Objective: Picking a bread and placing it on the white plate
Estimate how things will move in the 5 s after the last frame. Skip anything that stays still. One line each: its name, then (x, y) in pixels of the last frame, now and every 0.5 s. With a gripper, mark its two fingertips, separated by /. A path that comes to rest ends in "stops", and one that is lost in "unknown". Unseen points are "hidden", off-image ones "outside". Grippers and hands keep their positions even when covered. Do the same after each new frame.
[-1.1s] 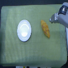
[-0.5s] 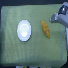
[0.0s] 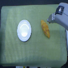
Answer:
golden bread loaf: (45, 29) (45, 29) (45, 29) (45, 29) (46, 29) (46, 29) (45, 30) (45, 30) (45, 29) (45, 27) (43, 25)
robot gripper: (50, 23)/(58, 23) (46, 23)/(54, 23) (43, 23)/(50, 23) (42, 24)/(49, 24) (42, 25)/(49, 25) (41, 26)/(48, 26) (42, 26)/(48, 26) (42, 26)/(47, 26) (42, 25)/(47, 25) (43, 24)/(47, 24) (41, 21)/(45, 21)

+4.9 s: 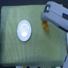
golden bread loaf: (45, 25) (38, 25) (28, 27) (23, 29) (22, 30) (23, 30) (23, 29) (24, 29) stops
robot gripper: (42, 21)/(47, 21) (35, 20)/(40, 21) (25, 23)/(30, 23) (20, 25)/(24, 25) (19, 26)/(24, 26) (19, 25)/(25, 25) (19, 24)/(26, 24) (20, 22)/(27, 23) (24, 18)/(32, 18) (31, 11)/(39, 11) (42, 12)/(51, 13)

